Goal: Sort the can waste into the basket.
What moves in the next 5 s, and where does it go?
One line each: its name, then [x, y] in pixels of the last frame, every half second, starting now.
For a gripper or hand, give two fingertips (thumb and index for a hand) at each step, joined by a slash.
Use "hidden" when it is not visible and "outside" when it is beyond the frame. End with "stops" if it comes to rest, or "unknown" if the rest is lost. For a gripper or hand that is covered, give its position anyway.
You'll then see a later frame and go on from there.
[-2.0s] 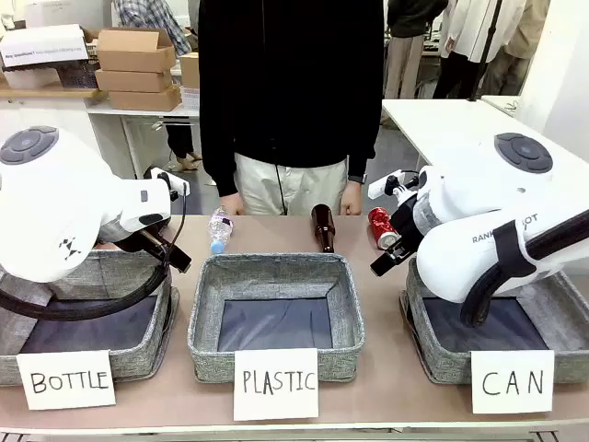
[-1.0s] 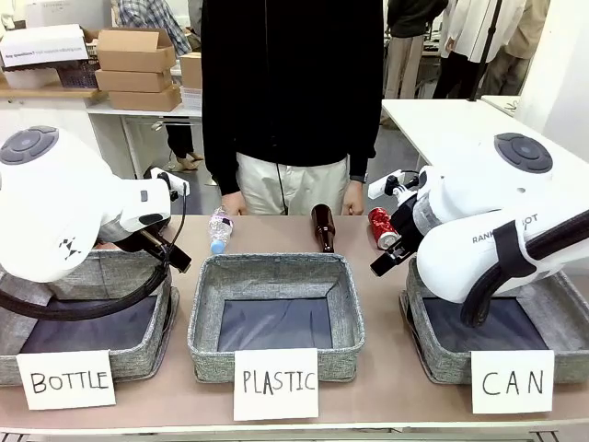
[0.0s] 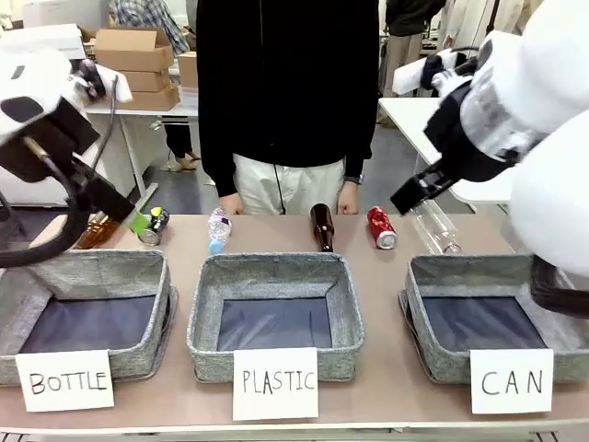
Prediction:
small plastic water bottle with blue cap: [220, 230] [220, 230] [220, 230] [219, 231] [219, 232] [239, 150] [258, 68] [258, 157] [253, 289] [251, 317] [251, 317]
hand on the left: [242, 218]/[234, 225] [242, 219]/[234, 226] [241, 219]/[232, 226] [239, 223]/[227, 226] [237, 227]/[222, 227] [257, 153]/[239, 147] [278, 79]/[255, 67] [269, 117]/[249, 117] [254, 182]/[237, 199] [231, 215]/[221, 226] [223, 222]/[215, 230]
hand on the right: [340, 214]/[346, 220] [341, 215]/[347, 221] [341, 215]/[347, 221] [340, 215]/[347, 221] [340, 215]/[346, 220] [340, 214]/[346, 219] [340, 213]/[346, 218] [340, 211]/[346, 216] [340, 209]/[347, 214] [330, 213]/[337, 218] [327, 212]/[333, 218]
robot's left gripper: [144, 228]/[117, 203] [145, 212]/[124, 202] [4, 135]/[39, 176] outside/[32, 173] stops
robot's right gripper: [448, 182]/[400, 208] [441, 195]/[394, 205] [586, 136]/[583, 76] outside outside outside [482, 208]/[439, 195] [477, 210]/[435, 199] [428, 205]/[393, 205] [409, 218]/[377, 220] [403, 229]/[371, 233]

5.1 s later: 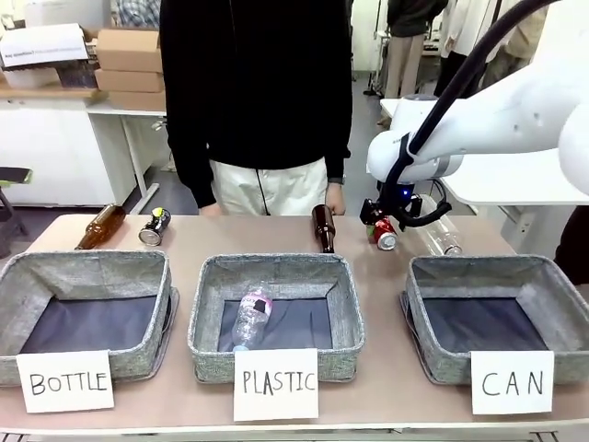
red can: [382, 228] [382, 228] [394, 212] [410, 192] [449, 196] [505, 228] [497, 238] [492, 265] [515, 321] [488, 312] [488, 312]
dark brown glass bottle: [324, 227] [324, 227] [311, 207] [296, 182] [283, 114] [270, 8] [245, 4] [147, 168] [95, 320] stops
hand on the left: [222, 222]/[214, 230] [223, 222]/[216, 230] [227, 221]/[219, 229] [230, 220]/[222, 228] [240, 209]/[232, 218] [256, 157]/[250, 167] [247, 0]/[253, 8] [147, 168]/[121, 164] [121, 268]/[85, 270] [154, 167]/[131, 178] [222, 219]/[214, 227]
hand on the right: [327, 212]/[332, 218] [325, 212]/[332, 218] [309, 197]/[318, 208] [287, 177]/[300, 194] [279, 110]/[284, 128] [288, 7]/[276, 13] [288, 44]/[291, 21] [332, 210]/[339, 215] [332, 207]/[335, 214] [331, 211]/[336, 217] [322, 215]/[329, 221]
robot's right gripper: [402, 230]/[371, 234] [387, 240]/[380, 241] [390, 242]/[379, 243] [393, 218]/[390, 218] [454, 224]/[450, 224] [509, 268]/[505, 268] [507, 272]/[490, 272] [514, 271]/[486, 271] [521, 263]/[478, 263] [470, 221]/[444, 204] [467, 175]/[474, 133]

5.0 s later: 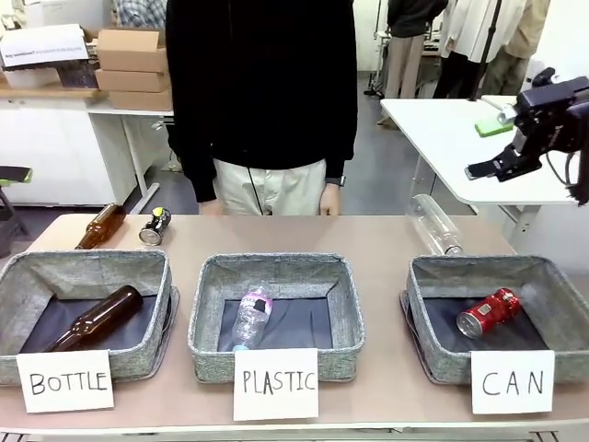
tall clear plastic bottle: [436, 227] [436, 227] [436, 227] [436, 227] [404, 215] [337, 144] [293, 17] [275, 243] [282, 301] [293, 313] [293, 313]
black and yellow can: [155, 227] [155, 227] [155, 227] [155, 227] [155, 227] [155, 227] [155, 227] [155, 227] [158, 227] [161, 224] [148, 211]
hand on the left: [222, 219]/[214, 227] [220, 220]/[213, 228] [220, 222]/[212, 230] [231, 220]/[222, 228] [239, 220]/[230, 228] [239, 220]/[231, 228] [238, 220]/[230, 228] [231, 218]/[223, 225] [229, 218]/[221, 226] stops
hand on the right: [322, 215]/[329, 221] [320, 213]/[326, 220] [320, 214]/[327, 220] [357, 212]/[375, 215] [383, 205]/[416, 210] [324, 144]/[353, 150] [280, 18]/[306, 0] [279, 219]/[302, 238] [294, 210]/[303, 230] [315, 171]/[311, 183] [331, 213]/[336, 218]
robot's left gripper: outside/[28, 171] outside/[28, 171] outside/[29, 174] [129, 201]/[106, 208] [143, 208]/[115, 210] [159, 202]/[125, 203] [175, 213]/[141, 214] [178, 236]/[151, 236] [168, 234]/[162, 234] [171, 234]/[159, 234] [169, 218]/[156, 218]
robot's right gripper: [467, 175]/[474, 133] [461, 185]/[460, 150] stops

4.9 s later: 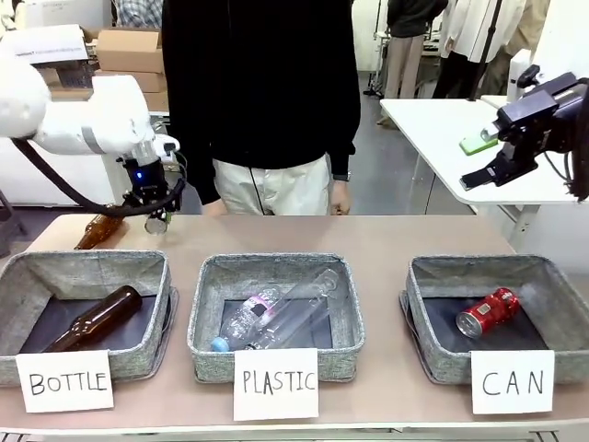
black and yellow can: [159, 215] [101, 195] [72, 231] [204, 196] [306, 215] [392, 251] [477, 286] [473, 336] stops
amber glass bottle: [101, 227] [101, 227] [101, 227] [101, 227] [149, 171] [210, 101] [270, 30] [268, 30] [271, 29] hidden hidden
hand on the left: [225, 219]/[218, 227] [221, 223]/[213, 231] [222, 221]/[214, 230] [200, 194]/[188, 204] [213, 135]/[209, 150] [236, 68]/[243, 90] [260, 2]/[278, 29] [256, 1]/[276, 29] [260, 0]/[279, 28] outside outside
hand on the right: [333, 212]/[338, 217] [324, 215]/[330, 222] [319, 215]/[326, 221] [329, 215]/[335, 221] outside outside outside outside outside outside outside
robot's left gripper: [170, 226]/[157, 227] [122, 212]/[110, 211] [80, 258]/[68, 253] [206, 220]/[200, 214] [440, 236]/[439, 223] [519, 333]/[518, 316] [495, 309]/[489, 286] [487, 303]/[479, 274] [480, 300]/[468, 265] [335, 207]/[314, 198] [127, 166]/[114, 193]
robot's right gripper: [463, 185]/[462, 150] [463, 185]/[463, 149] [463, 185]/[462, 149] [542, 183]/[538, 148] outside outside outside outside outside outside [427, 163]/[423, 115]

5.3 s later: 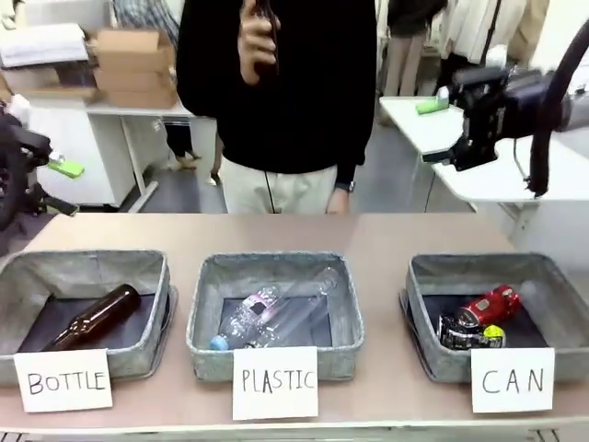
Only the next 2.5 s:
dark brown glass bottle: [95, 320] [95, 320] [87, 320] [80, 321] [74, 321] [74, 321]
amber glass bottle: [264, 28] [187, 170] [127, 294] [120, 317] stops
hand on the left: [250, 0]/[271, 26] [197, 160]/[164, 176] [139, 299]/[94, 304] [173, 250]/[150, 254] [218, 183]/[217, 190] [220, 217]/[212, 226]
robot's left gripper: [83, 176]/[79, 211] [111, 170]/[102, 200] stops

